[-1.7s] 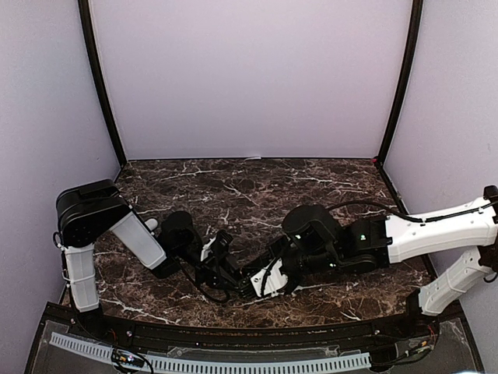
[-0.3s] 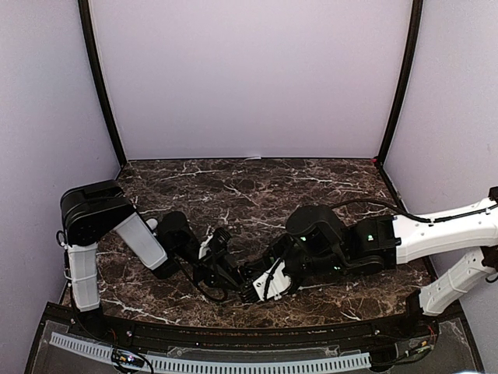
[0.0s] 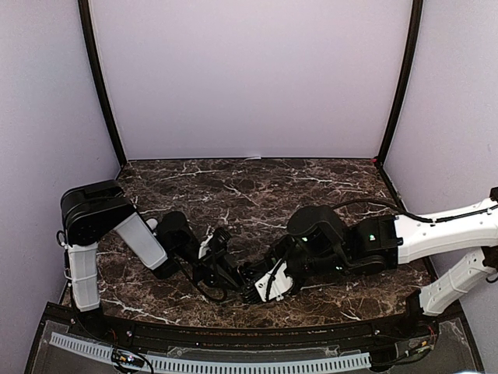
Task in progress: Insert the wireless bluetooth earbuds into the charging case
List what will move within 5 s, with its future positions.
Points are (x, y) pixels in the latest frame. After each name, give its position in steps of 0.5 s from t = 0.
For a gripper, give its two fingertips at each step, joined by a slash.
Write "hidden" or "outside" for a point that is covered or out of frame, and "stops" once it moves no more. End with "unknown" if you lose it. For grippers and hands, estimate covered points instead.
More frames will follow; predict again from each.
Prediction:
black charging case: (247, 273) (248, 272) (248, 271) (249, 270) (249, 269) (250, 267) (241, 262) (227, 255) (220, 249) (217, 245) (217, 245)
robot's left gripper: (244, 283)/(239, 287) (244, 282)/(239, 286) (245, 282)/(240, 286) (246, 280)/(242, 285) (246, 281)/(241, 285) (246, 279)/(242, 284) (239, 271)/(237, 277) (222, 262)/(221, 267) (220, 257)/(218, 262) (216, 253)/(215, 259) (216, 253)/(215, 258)
robot's right gripper: (253, 274)/(251, 269) (254, 272)/(252, 268) (259, 269)/(258, 265) (260, 277)/(259, 273) (260, 275)/(260, 274) (262, 277)/(262, 277) (280, 300)/(279, 291) (275, 314)/(274, 310) (273, 324)/(273, 324) (255, 321)/(255, 321) (248, 305)/(248, 304)

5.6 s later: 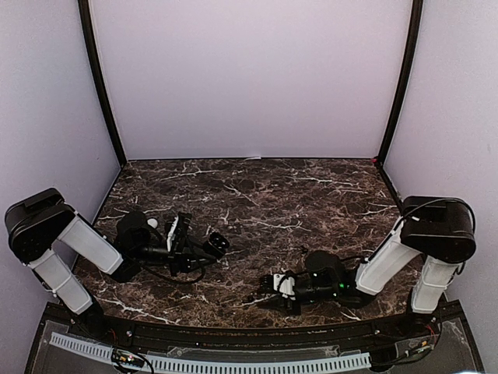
black charging case: (216, 245) (216, 245) (216, 245) (217, 247) (228, 258) (241, 271) (243, 273) (244, 273) (243, 274) (240, 279) (238, 280)
black earbud: (250, 299) (248, 299) (248, 299) (251, 298) (254, 291) (253, 282) hidden hidden hidden (253, 283) (265, 288)
robot's left gripper: (216, 253)/(215, 258) (215, 253)/(215, 258) (215, 253)/(215, 258) (216, 254)/(215, 259) (224, 267)/(223, 273) (236, 278)/(234, 284) (237, 281)/(234, 287) (238, 281)/(235, 287) (238, 281)/(236, 286) (234, 287)/(230, 293) (234, 285)/(229, 291)
robot's right gripper: (258, 305)/(258, 292) (252, 306)/(251, 293) (248, 305)/(247, 297) (249, 303)/(249, 298) (255, 293)/(254, 289) (256, 287)/(256, 281) (258, 288)/(257, 282) (255, 288)/(254, 282) (254, 289)/(253, 284) (260, 288)/(259, 282) (272, 293)/(271, 287)

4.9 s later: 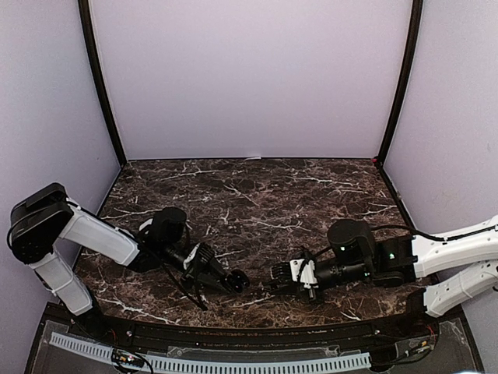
black charging case: (237, 280) (241, 275) (244, 272) (245, 272) (245, 273) (228, 259) (221, 253) stops
robot's left gripper: (234, 285)/(230, 292) (234, 285)/(229, 291) (242, 275)/(239, 281) (240, 278)/(237, 284) (240, 279)/(237, 285) (224, 268)/(222, 274) (217, 261)/(216, 266) stops
robot's right gripper: (271, 293)/(270, 287) (274, 293)/(273, 287) (257, 288)/(256, 282) (257, 286)/(256, 281) (257, 287)/(256, 281) (268, 285)/(269, 280) (264, 284)/(265, 279) (263, 286)/(268, 272) (272, 290)/(277, 276) (270, 292)/(272, 282) (266, 289)/(268, 279)

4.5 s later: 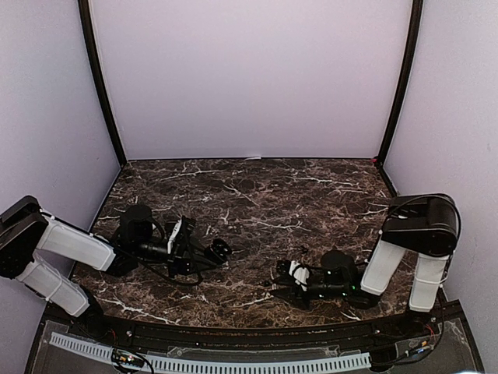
black charging case: (219, 251) (219, 251) (219, 251) (220, 253) (226, 257) (232, 262) (243, 277) (237, 272) (231, 267) (225, 262) (218, 257)
black earbud: (266, 284) (266, 284) (266, 284) (265, 284) (265, 283) (265, 282) (257, 280) hidden hidden hidden hidden
robot's left gripper: (216, 258)/(215, 264) (217, 259)/(215, 265) (217, 259)/(215, 265) (217, 260)/(215, 265) (217, 261)/(215, 267) (227, 271)/(226, 277) (237, 285)/(234, 290) (237, 288)/(234, 293) (231, 278)/(230, 283) (216, 272)/(215, 277) (215, 266)/(215, 272)
robot's right gripper: (271, 292)/(273, 282) (266, 289)/(268, 280) (263, 287)/(264, 280) (266, 290)/(267, 282) (270, 290)/(271, 285) (272, 284)/(272, 280) (265, 282)/(264, 278) (263, 289)/(262, 286) (291, 272)/(300, 260) (326, 287)/(346, 287) (350, 306)/(370, 306)

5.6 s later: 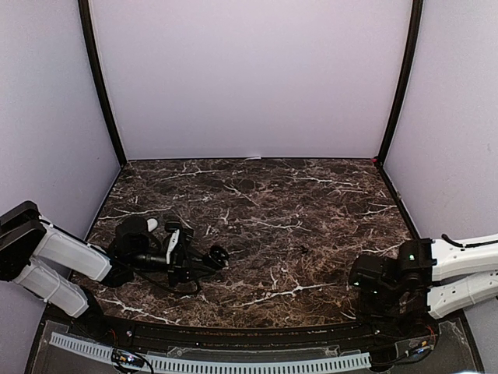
black charging case: (217, 256) (217, 256) (217, 256) (217, 256) (209, 250) (206, 246) (206, 245) (209, 251) (216, 261) (218, 265) (219, 265)
robot's left gripper: (215, 264)/(214, 270) (214, 264)/(214, 270) (214, 264)/(214, 270) (214, 264)/(214, 270) (207, 257)/(208, 263) (205, 252)/(206, 258) (205, 253)/(206, 259) (204, 253)/(205, 260) (213, 269)/(212, 275) (215, 273)/(214, 279) (216, 273)/(214, 279)
robot's right gripper: (357, 318)/(371, 320) (355, 321)/(365, 322) (356, 321)/(360, 321) (319, 298)/(323, 299) (265, 279)/(268, 280) (264, 270)/(277, 278) (275, 267)/(287, 260) (274, 251)/(283, 235) (272, 265)/(277, 247) (280, 278)/(285, 261) (284, 285)/(288, 271)

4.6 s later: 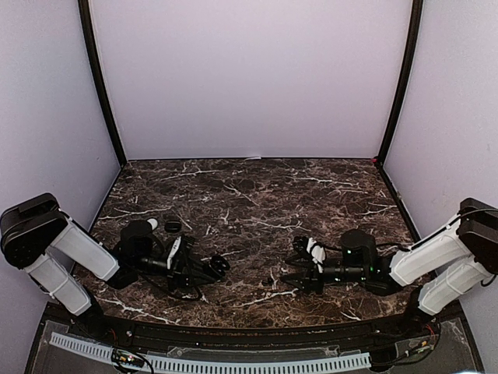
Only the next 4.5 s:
robot's right gripper: (281, 279)/(286, 262) (284, 286)/(288, 272) (286, 288)/(291, 274) (284, 293)/(289, 278) (276, 290)/(279, 278) (267, 288)/(269, 278) (267, 290)/(269, 279) (267, 290)/(268, 280) (267, 287)/(267, 283) (270, 289)/(270, 285)

